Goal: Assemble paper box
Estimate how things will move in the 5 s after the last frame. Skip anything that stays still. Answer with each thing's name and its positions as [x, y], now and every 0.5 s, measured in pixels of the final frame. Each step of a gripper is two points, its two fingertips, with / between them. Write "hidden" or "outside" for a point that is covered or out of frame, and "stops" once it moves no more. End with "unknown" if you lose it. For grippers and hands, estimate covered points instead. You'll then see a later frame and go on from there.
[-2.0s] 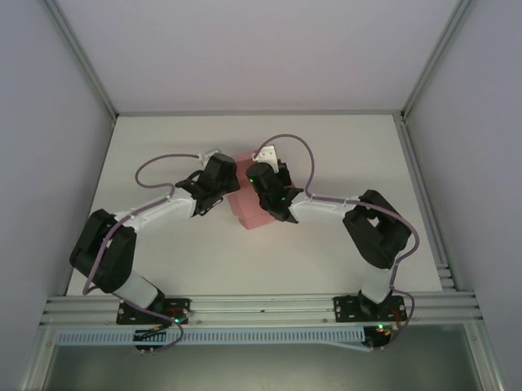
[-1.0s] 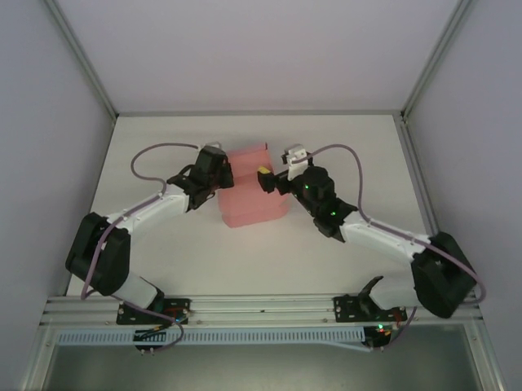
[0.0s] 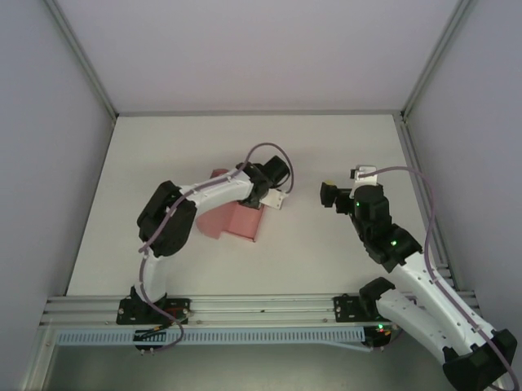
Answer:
pink paper box: [231, 209] [240, 200] [241, 203] [241, 202] [245, 192] [254, 192] [255, 193] [255, 193] [254, 183] [253, 179] [256, 186]
robot's left gripper: [252, 190]/[252, 191] [270, 188]/[262, 199] [278, 152]/[276, 183] [170, 151]/[203, 151] [172, 172]/[202, 166] [187, 170]/[215, 167] [208, 162]/[232, 171] [225, 174]/[232, 178] [230, 164]/[230, 164] [231, 160]/[231, 160] [233, 175]/[233, 175]
robot's right gripper: [329, 180]/[361, 181] [331, 184]/[363, 185] [325, 184]/[356, 184] [264, 193]/[283, 185] [265, 196]/[265, 196] [274, 207]/[282, 207] [271, 179]/[299, 171] [277, 175]/[283, 172] [275, 168]/[276, 168] [271, 162]/[272, 162] [273, 172]/[274, 172]

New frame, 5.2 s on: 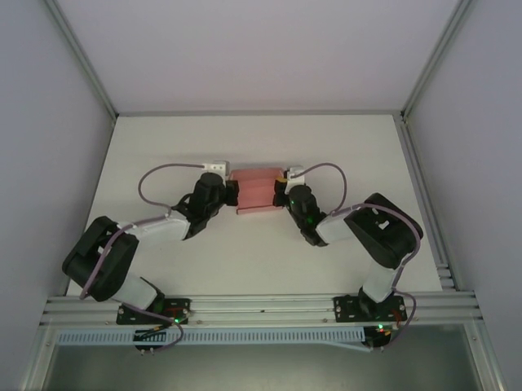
pink paper box: [258, 191] [255, 202] [257, 202] [258, 203] [256, 205] [256, 208] [257, 209] [260, 205] [263, 202] [263, 209] [264, 213]
robot's left gripper: [236, 181]/[237, 181] [223, 192]/[246, 196] [231, 196]/[242, 197] [239, 196]/[245, 194] [226, 204]/[249, 204] [218, 192]/[245, 191] [220, 204]/[242, 196] [232, 211]/[246, 205] [240, 206]/[248, 203] [243, 207]/[246, 205] [245, 202]/[247, 201]
robot's right gripper: [277, 178]/[278, 178] [273, 187]/[273, 187] [274, 187]/[274, 187] [277, 186]/[278, 186] [276, 192]/[276, 192] [277, 200]/[277, 199] [278, 207]/[281, 206] [279, 213]/[294, 207] [293, 209]/[321, 203] [289, 195]/[312, 198] [274, 202]/[287, 209]

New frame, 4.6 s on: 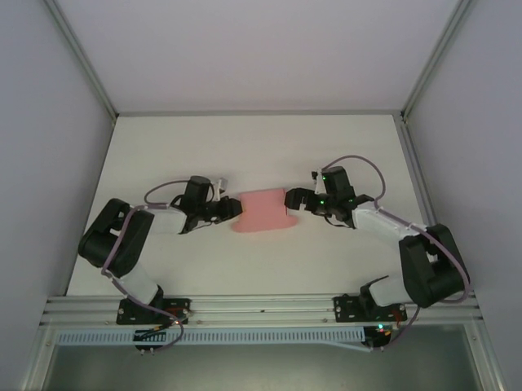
pink paper box: [263, 210] [264, 213] [266, 211] [273, 205] [278, 203] [278, 205] [272, 209] [271, 212] [270, 215] [270, 215] [272, 211]
robot's left gripper: [243, 208]/[245, 207] [245, 202]/[246, 201] [241, 203]/[251, 201] [257, 182]/[275, 210] [264, 197]/[275, 229] [259, 197]/[267, 217] [259, 204]/[263, 218] [258, 211]/[261, 223] [259, 212]/[261, 224] [260, 209]/[263, 222] [262, 206]/[265, 219]
robot's right gripper: [286, 198]/[308, 203] [272, 201]/[284, 208] [276, 199]/[281, 204] [286, 185]/[290, 193] [286, 192]/[291, 202] [286, 194]/[291, 204] [311, 166]/[327, 184] [295, 188]/[311, 184] [289, 204]/[298, 198] [293, 198]/[294, 198] [293, 196]/[293, 196]

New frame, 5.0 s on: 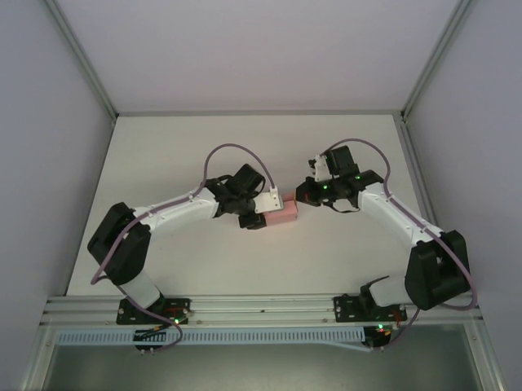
robot's left gripper: [262, 206]/[265, 219] [262, 205]/[265, 218] [263, 204]/[266, 217] [263, 203]/[266, 216] [264, 204]/[267, 216] [264, 203]/[267, 215] [259, 197]/[266, 220] [246, 178]/[264, 202] [237, 186]/[249, 195] [244, 190]/[248, 192] [248, 192]/[248, 192]

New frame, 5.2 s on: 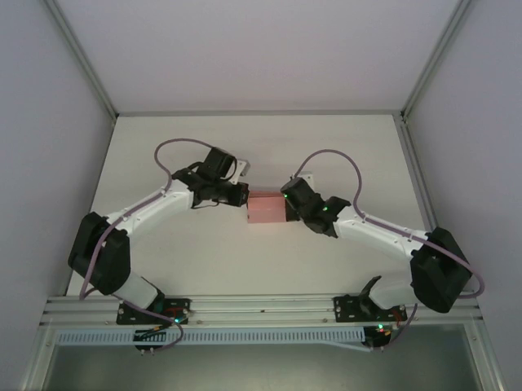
pink paper box: [271, 207] [271, 209] [271, 211] [273, 212] [278, 214] [279, 214] [279, 214] [278, 212] [276, 210] [274, 207] [274, 205]
robot's left gripper: [248, 195]/[248, 195] [247, 195]/[247, 195] [249, 201]/[249, 201] [255, 203]/[255, 203] [257, 205]/[257, 205] [258, 206]/[258, 206] [253, 215]/[263, 219] [239, 196]/[258, 199] [247, 199]/[257, 198] [253, 198]/[253, 198] [253, 196]/[253, 196]
robot's right gripper: [294, 202]/[295, 202] [291, 203]/[292, 203] [293, 203]/[293, 203] [283, 210]/[304, 207] [295, 192]/[323, 197] [300, 203]/[313, 208] [302, 206]/[306, 209] [301, 207]/[303, 208] [298, 204]/[300, 205] [297, 200]/[298, 200] [298, 199]/[298, 199]

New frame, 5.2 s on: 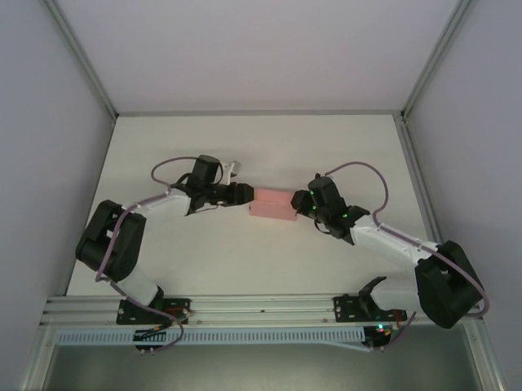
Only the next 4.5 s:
pink paper box: [273, 204] [273, 204] [272, 204] [273, 200] hidden [272, 184] [271, 190] stops
robot's left gripper: [249, 196]/[257, 194] [234, 161]/[257, 161] [187, 179]/[216, 177] [183, 182]/[212, 180] [181, 181]/[210, 178] [178, 183]/[207, 179] [177, 183]/[207, 179] [176, 183]/[206, 179] [167, 175]/[197, 172] [130, 178]/[160, 168]
robot's right gripper: [294, 197]/[300, 199] [277, 176]/[305, 174] [270, 207]/[280, 180] [271, 205]/[275, 191] [274, 185]/[277, 174] [272, 183]/[272, 173] [269, 192]/[270, 180] [271, 209]/[274, 184] [298, 183]/[324, 161] [347, 179]/[379, 180]

